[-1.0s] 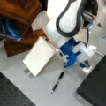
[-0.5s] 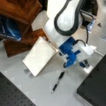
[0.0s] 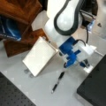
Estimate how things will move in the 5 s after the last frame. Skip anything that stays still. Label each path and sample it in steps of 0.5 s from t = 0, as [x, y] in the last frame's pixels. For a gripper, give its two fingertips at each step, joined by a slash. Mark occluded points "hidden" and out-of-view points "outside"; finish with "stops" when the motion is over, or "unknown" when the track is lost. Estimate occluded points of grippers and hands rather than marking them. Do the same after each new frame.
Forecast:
black jewelry box lid: [96, 85] [96, 85] [97, 84] [98, 84] [100, 85] [103, 88] [104, 90] hidden hidden hidden hidden
gripper: [88, 68]/[89, 67] [91, 66]/[91, 65] [94, 63]/[95, 63] [98, 62]/[99, 61] [104, 61]/[104, 61] outside outside outside outside outside outside

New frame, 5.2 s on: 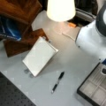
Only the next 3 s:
gripper: outside outside outside outside [95, 41]/outside [77, 37]/[94, 44] [69, 34]/[85, 41]

